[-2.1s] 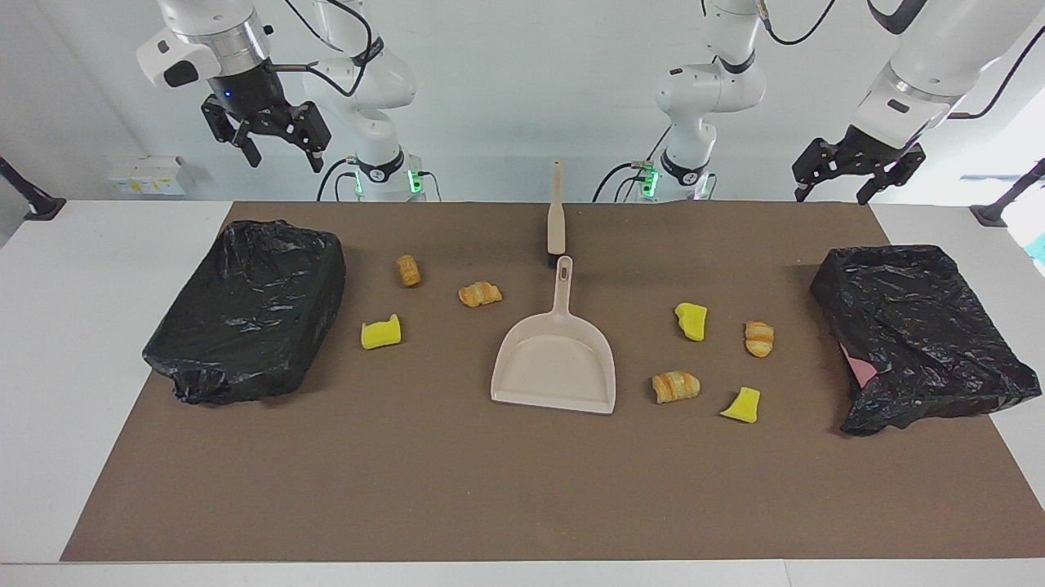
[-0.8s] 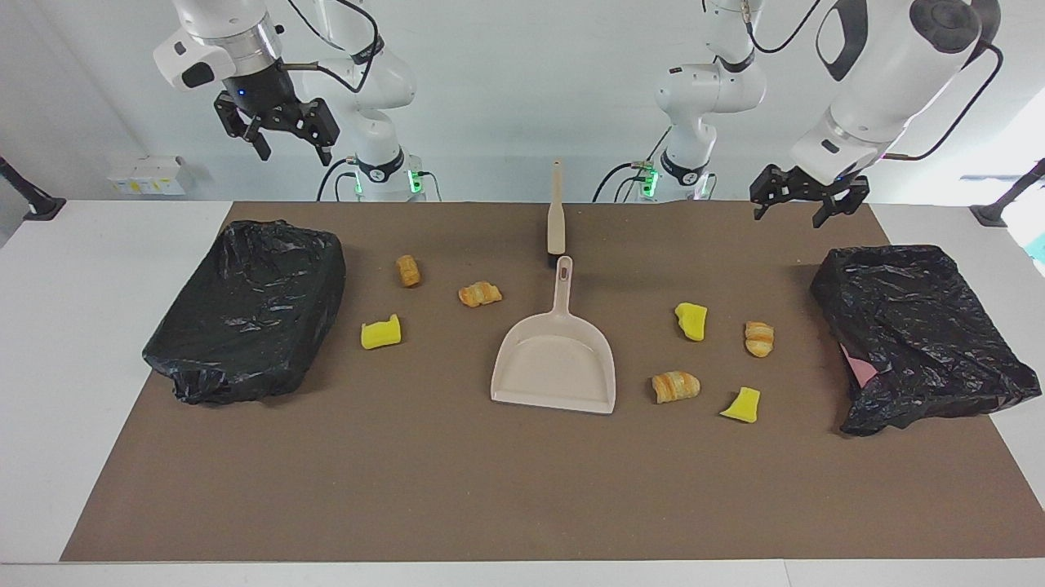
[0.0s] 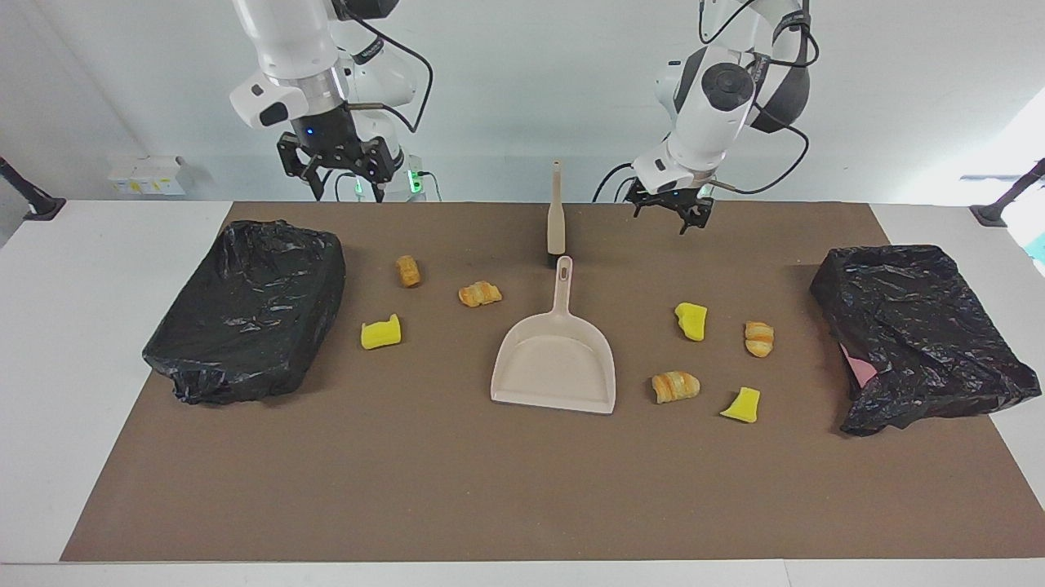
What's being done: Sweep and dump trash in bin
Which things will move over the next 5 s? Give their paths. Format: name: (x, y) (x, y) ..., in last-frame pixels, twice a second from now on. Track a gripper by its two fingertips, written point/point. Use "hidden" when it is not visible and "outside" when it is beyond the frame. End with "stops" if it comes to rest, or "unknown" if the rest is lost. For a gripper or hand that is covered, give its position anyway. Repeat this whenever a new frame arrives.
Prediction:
beige dustpan: (554, 352) (554, 352) (554, 352) (554, 352) (554, 352) (546, 353) (513, 359) (517, 354) stops
beige hand brush with black bristles: (555, 218) (555, 218) (555, 218) hidden hidden hidden (570, 229) (629, 260) (711, 280) (761, 287) (743, 299)
small striped bread roll: (759, 338) (759, 338) (759, 338) (759, 338) (759, 338) (759, 338) (759, 338) (759, 338) (759, 338) (759, 338) (733, 345)
robot's left gripper: (641, 216)/(683, 231) (571, 199)/(609, 210) (538, 184)/(574, 192) (538, 184)/(572, 191) (543, 189)/(563, 193) (546, 192)/(565, 195) (562, 200)/(571, 201) (609, 228)/(619, 226) (679, 249)/(690, 246) (750, 256)/(760, 253) (725, 274)/(735, 270)
robot's right gripper: (320, 192)/(375, 196) (433, 262)/(483, 268) (506, 281)/(552, 285) (534, 297)/(577, 301) (540, 304)/(571, 307) (550, 307)/(564, 309) (504, 307)/(520, 307) (475, 311)/(488, 303) (462, 338)/(467, 325) (463, 348)/(465, 334) (464, 349)/(465, 335)

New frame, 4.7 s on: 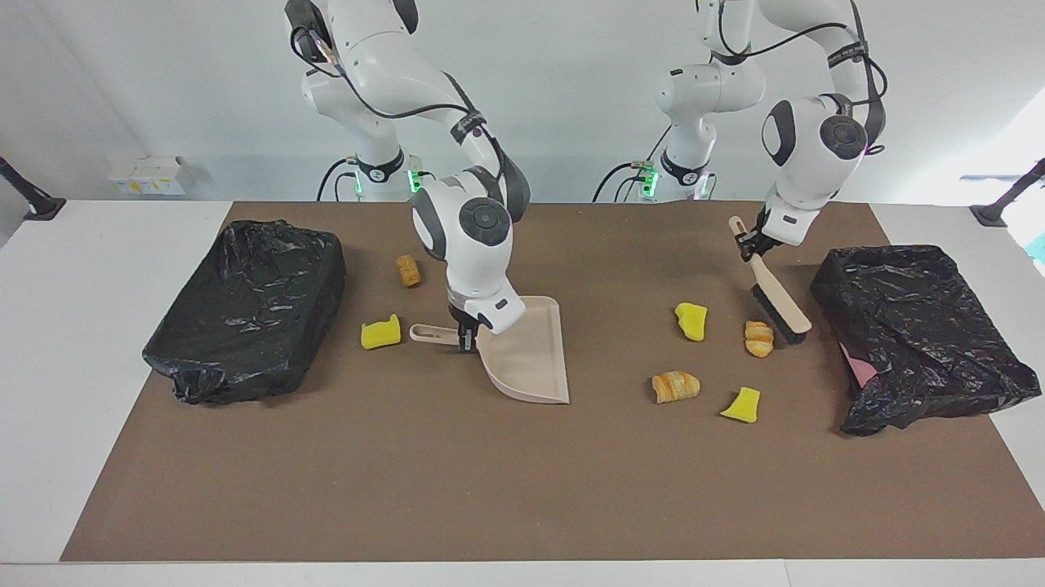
beige hand brush with black bristles: (774, 289) (724, 305) (671, 318) (611, 317) (564, 312) (579, 315) (658, 338) (757, 370) (749, 372) (675, 353) (610, 325)
yellow sponge piece: (691, 320) (672, 324) (645, 328) (588, 328) (550, 332) (551, 335) (570, 338) (570, 338) (570, 338) (570, 336) (562, 334)
yellow and green sponge wedge: (741, 406) (741, 406) (741, 406) (741, 406) (741, 406) (741, 406) (741, 406) (741, 406) (716, 399) (650, 380) (590, 353)
small striped bread roll: (759, 338) (715, 349) (667, 360) (604, 365) (558, 365) (545, 364) stops
large striped bread roll: (674, 386) (673, 387) (668, 389) (658, 395) (658, 395) (658, 395) (658, 395) (658, 395) (658, 395) (618, 384) (582, 373)
robot's left gripper: (747, 259)/(757, 256) (701, 282)/(710, 279) (643, 289)/(654, 287) (591, 288)/(601, 287) (540, 282)/(550, 282) (550, 279)/(561, 278) (627, 304)/(638, 302) (738, 330)/(751, 329) (745, 337)/(758, 337) (668, 313)/(679, 316) (604, 291)/(614, 294)

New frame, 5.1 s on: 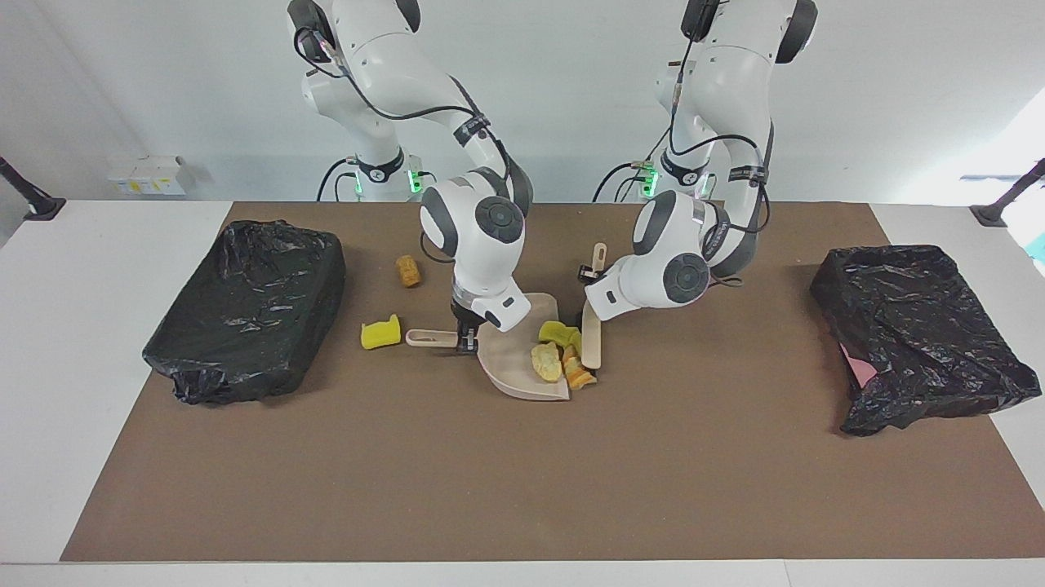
beige dustpan: (516, 346) (513, 346) (513, 346) (461, 341) (383, 290) (269, 252) (227, 241) (205, 235) (184, 230) (178, 222) (181, 218)
beige hand brush with black bristles: (593, 316) (539, 298) (563, 291) (590, 279) (573, 251) (564, 242) (561, 240) stops
yellow sponge piece: (558, 333) (491, 344) (494, 343) (446, 335) (366, 281) (253, 242) (229, 233) (231, 232) (233, 230) (236, 222) (249, 249)
yellow and green sponge wedge: (576, 344) (511, 339) (520, 341) (475, 337) (398, 287) (285, 252) (268, 251) (279, 256) (290, 262) stops
small striped bread roll: (545, 362) (509, 370) (506, 370) (451, 366) (366, 314) (241, 272) (226, 273) (244, 284) (262, 295) stops
large striped bread roll: (576, 370) (537, 365) (537, 370) (486, 369) (404, 320) (279, 280) (260, 282) (272, 294) (285, 306) stops
robot's left gripper: (588, 283)/(598, 286) (533, 256)/(542, 260) (551, 252)/(561, 255) (585, 247)/(596, 247) (555, 215)/(566, 214) (548, 216)/(558, 214) (544, 225)/(580, 218) (592, 266)/(630, 256) (660, 301)/(703, 298) (720, 306)/(766, 303) (793, 286)/(846, 285)
robot's right gripper: (461, 350)/(461, 336) (459, 350)/(459, 336) (458, 350)/(458, 336) (418, 343)/(421, 329) (323, 279)/(329, 265) (203, 228)/(213, 215) (125, 201)/(135, 189) (129, 187)/(142, 177) (126, 185)/(136, 174) (122, 164)/(130, 152) (136, 181)/(136, 165)

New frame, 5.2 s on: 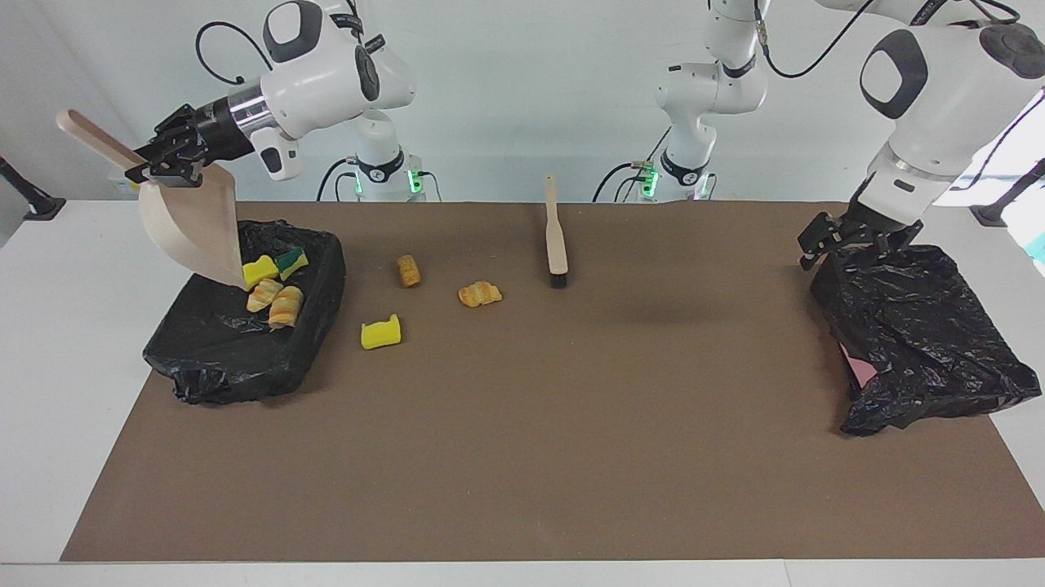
beige dustpan: (185, 217) (224, 226) (305, 272) (409, 326) (484, 370) (533, 391) (566, 396) (575, 397) stops
robot's left gripper: (807, 267)/(861, 266) (813, 217)/(866, 216) (804, 215)/(858, 215) (803, 215)/(858, 214) (802, 215)/(856, 214) (801, 215)/(856, 215) (799, 216)/(853, 216) (795, 217)/(850, 217) (772, 237)/(827, 238) (717, 277)/(769, 281) (644, 307)/(693, 310)
robot's right gripper: (132, 177)/(133, 161) (148, 195)/(156, 181) (232, 242)/(243, 231) (363, 283)/(378, 275) (470, 316)/(487, 314) (550, 338)/(566, 339) (566, 345)/(582, 345) (554, 341)/(579, 341) (517, 309)/(567, 308) (521, 228)/(567, 223) (530, 213)/(568, 209)

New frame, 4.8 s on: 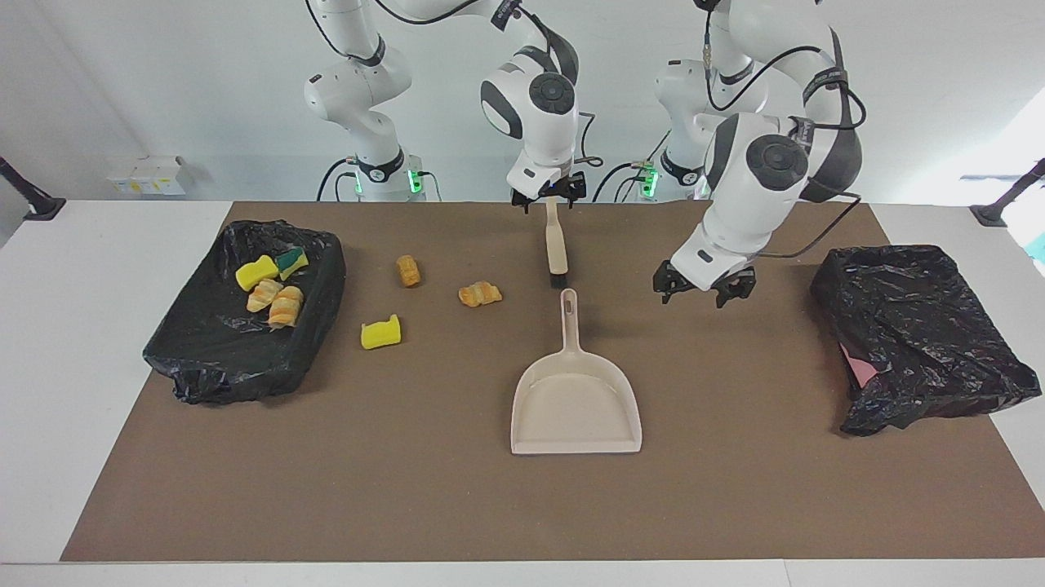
beige dustpan: (575, 396) (575, 396) (575, 396) (585, 400) (618, 412) (651, 399) (677, 362) (654, 314) (612, 286) (579, 288) (575, 290)
beige hand brush with black bristles: (555, 238) (555, 238) (555, 238) (552, 237) (543, 240) (474, 244) (401, 251) (392, 255) (425, 265) (468, 275) (524, 268)
small brown bread piece: (408, 271) (408, 271) (408, 271) (408, 271) (408, 271) (408, 271) (408, 271) (413, 272) (442, 280) (486, 286) (548, 276)
golden croissant piece: (480, 293) (480, 293) (480, 293) (480, 293) (480, 293) (480, 293) (480, 293) (480, 293) (487, 294) (517, 297) (557, 305)
robot's left gripper: (665, 301)/(715, 304) (604, 319)/(651, 321) (554, 325)/(598, 323) (566, 330)/(582, 329) (592, 339)/(607, 339) (653, 324)/(669, 328) (722, 296)/(736, 306) (727, 272)/(737, 285) (671, 254)/(676, 266) (636, 261)/(641, 272) (630, 264)/(635, 275)
robot's right gripper: (528, 211)/(568, 206) (527, 221)/(564, 218) (539, 213)/(570, 211) (544, 205)/(567, 203) (547, 206)/(557, 205) (464, 200)/(475, 202) (407, 210)/(418, 214) (397, 213)/(407, 217) (429, 230)/(440, 232) (468, 239)/(479, 240) (515, 232)/(525, 231)

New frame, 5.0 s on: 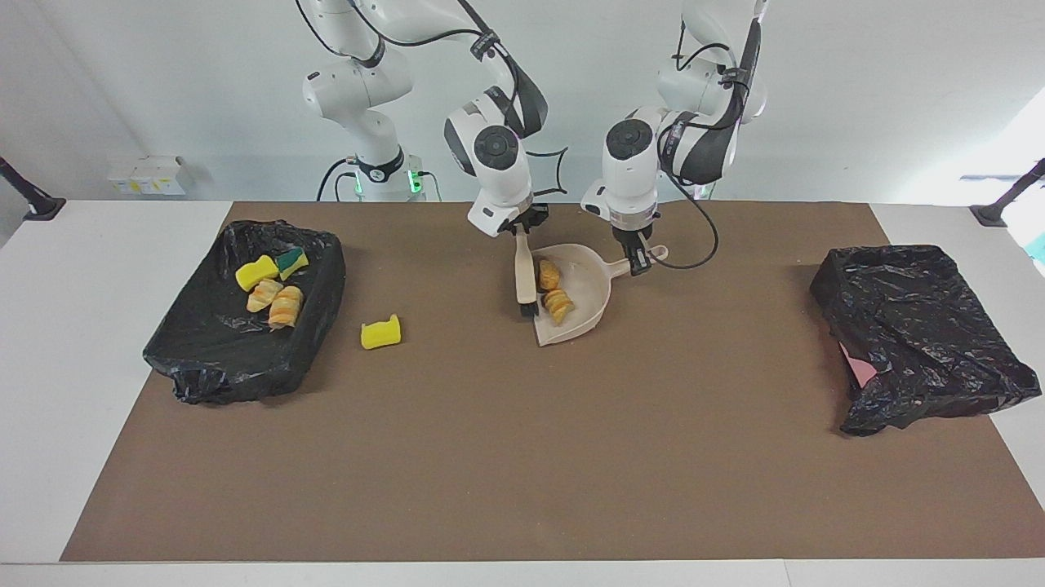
beige dustpan: (575, 290) (572, 292) (568, 298) (571, 302) (568, 300) (563, 293) (557, 291) (568, 305) (596, 324) (660, 328) (740, 316)
beige hand brush with black bristles: (524, 267) (493, 278) (402, 295) (340, 313) (365, 310) (456, 288) (507, 278) (505, 282) (501, 282) (512, 271) (526, 246)
yellow sponge block: (380, 333) (380, 333) (380, 333) (381, 333) (396, 328) (482, 303) (524, 277) (540, 287) (564, 301) (624, 300) (702, 287)
small brown bread piece: (549, 276) (535, 283) (501, 296) (498, 297) (498, 297) (506, 293) (550, 271) (565, 284) (590, 299) (652, 301) (732, 288)
golden croissant piece: (557, 305) (557, 306) (554, 312) (557, 316) (555, 315) (547, 308) (544, 305) (557, 321) (582, 340) (644, 344) (725, 332)
robot's left gripper: (630, 263)/(635, 274) (630, 267)/(635, 278) (629, 276)/(633, 288) (632, 278)/(637, 289) (630, 277)/(635, 288) (621, 271)/(625, 282) (615, 267)/(619, 278) (630, 284)/(636, 295) (661, 308)/(666, 320) (726, 316)/(732, 330) (818, 298)/(825, 313)
robot's right gripper: (514, 232)/(525, 231) (486, 238)/(497, 237) (391, 250)/(403, 251) (333, 269)/(345, 270) (355, 267)/(367, 267) (439, 248)/(450, 246) (498, 240)/(509, 238) (493, 244)/(504, 242) (492, 244)/(503, 243) (508, 237)/(518, 237) (519, 210)/(530, 210)

